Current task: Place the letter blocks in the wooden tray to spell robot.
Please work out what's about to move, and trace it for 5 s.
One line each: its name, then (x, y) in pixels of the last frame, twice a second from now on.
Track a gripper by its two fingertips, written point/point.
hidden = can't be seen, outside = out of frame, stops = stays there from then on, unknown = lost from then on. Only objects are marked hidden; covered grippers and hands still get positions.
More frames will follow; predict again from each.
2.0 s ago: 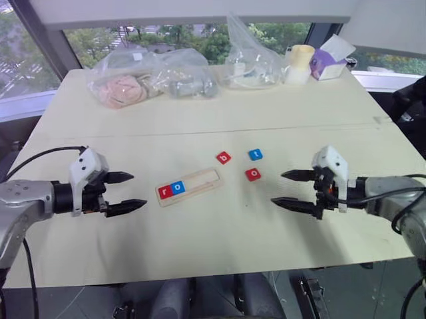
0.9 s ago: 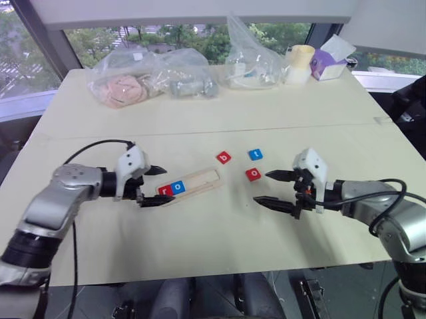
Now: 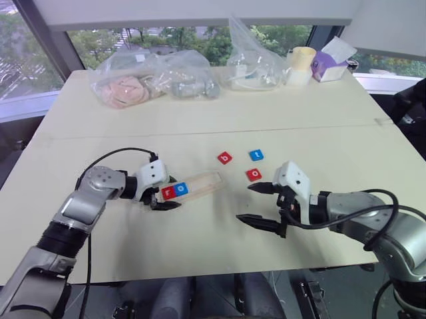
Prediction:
wooden tray: (192, 189) (198, 187) (201, 197) (199, 197) stops
red letter r block: (168, 193) (177, 189) (179, 194) (178, 195) (176, 201) stops
blue letter o block: (180, 189) (191, 186) (193, 195) (192, 195) (190, 197) stops
red letter b block: (224, 158) (224, 158) (224, 158) (224, 158) (224, 158) (222, 157) (239, 156) (267, 165) (272, 188) (274, 197) (274, 197)
left gripper: (178, 181)/(182, 204) (182, 179)/(185, 203) (186, 185)/(184, 209) (182, 184)/(181, 213) (145, 158)/(156, 182) (145, 156)/(158, 181) (153, 162)/(166, 187) (171, 170)/(181, 199) (180, 178)/(187, 208) (186, 183)/(190, 214) (187, 186)/(189, 219)
right gripper: (247, 187)/(236, 216) (251, 186)/(239, 213) (256, 187)/(243, 211) (255, 185)/(242, 211) (236, 140)/(214, 155) (225, 148)/(212, 159) (241, 150)/(232, 158) (270, 158)/(258, 166) (275, 178)/(257, 183) (280, 185)/(261, 198) (278, 186)/(270, 211)

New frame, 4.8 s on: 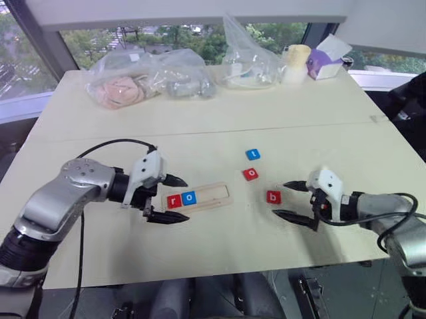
red letter b block: (274, 197) (274, 197) (237, 195) (204, 198) (201, 195) stops
left gripper: (188, 185)/(190, 218) (185, 188)/(188, 220) (164, 189)/(171, 218) (152, 191)/(162, 219) (154, 188)/(166, 215) (158, 185)/(169, 212) (161, 183)/(172, 209) (160, 183)/(172, 209) (159, 183)/(171, 209) (161, 183)/(172, 209) (162, 181)/(173, 207)
right gripper: (282, 185)/(272, 211) (273, 187)/(268, 211) (236, 187)/(235, 206) (203, 190)/(205, 205) (200, 187)/(203, 202) (203, 168)/(201, 189) (205, 150)/(199, 177) (205, 149)/(199, 176) (208, 144)/(202, 172) (218, 155)/(212, 183) (214, 163)/(208, 191)

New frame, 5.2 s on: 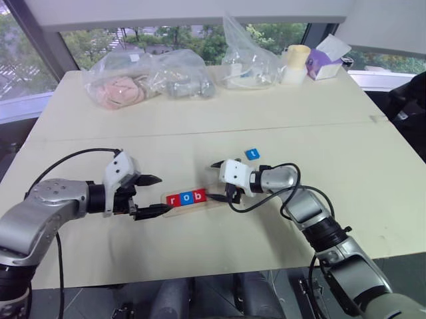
red letter o block: hidden (252, 174) (251, 174) (254, 179) (260, 186) (259, 192) (259, 193) (259, 194) (245, 194) (223, 193) (212, 192)
left gripper: (162, 180)/(174, 207) (163, 179)/(174, 205) (182, 167)/(191, 196) (188, 167)/(197, 196) (192, 170)/(201, 199) (195, 170)/(202, 199) (189, 180)/(191, 213) (183, 188)/(186, 222) (177, 188)/(181, 222) (172, 186)/(178, 218) (170, 183)/(179, 213)
right gripper: (210, 166)/(206, 195) (234, 140)/(222, 167) (250, 158)/(236, 172) (256, 170)/(245, 180) (264, 178)/(253, 187) (267, 182)/(247, 190) (278, 181)/(268, 204) (264, 185)/(262, 206) (246, 188)/(247, 202) (223, 186)/(225, 200) (216, 178)/(218, 196)

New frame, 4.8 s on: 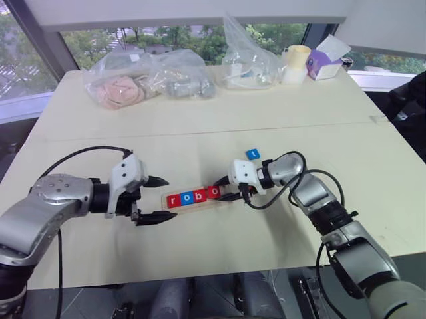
blue letter t block: (254, 154) hidden hidden (254, 154) hidden (252, 154) (257, 151) (267, 182) (267, 192) (265, 193) (250, 189)
left gripper: (170, 183)/(178, 214) (171, 181)/(180, 211) (173, 179)/(183, 209) (174, 177)/(184, 207) (174, 167)/(185, 195) (176, 155)/(189, 181) (180, 167)/(189, 197) (184, 170)/(191, 200) (187, 174)/(193, 204) (190, 184)/(193, 217) (185, 185)/(189, 217)
right gripper: (213, 185)/(216, 199) (220, 168)/(221, 192) (222, 160)/(221, 190) (219, 158)/(218, 187) (237, 147)/(230, 168) (251, 147)/(242, 156) (258, 144)/(250, 154) (270, 175)/(261, 182) (275, 170)/(259, 181) (271, 174)/(261, 198) (252, 176)/(248, 197)

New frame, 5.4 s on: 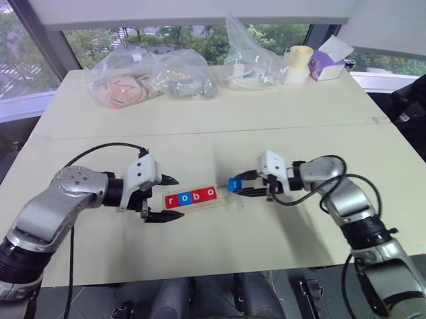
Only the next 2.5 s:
blue letter t block: (234, 185) (225, 189) (220, 190) (220, 190) (220, 193) (220, 195)
right gripper: (234, 177)/(234, 192) (223, 181)/(226, 196) (218, 179)/(222, 196) (217, 160)/(219, 188) (218, 154)/(214, 181) (231, 145)/(223, 171)

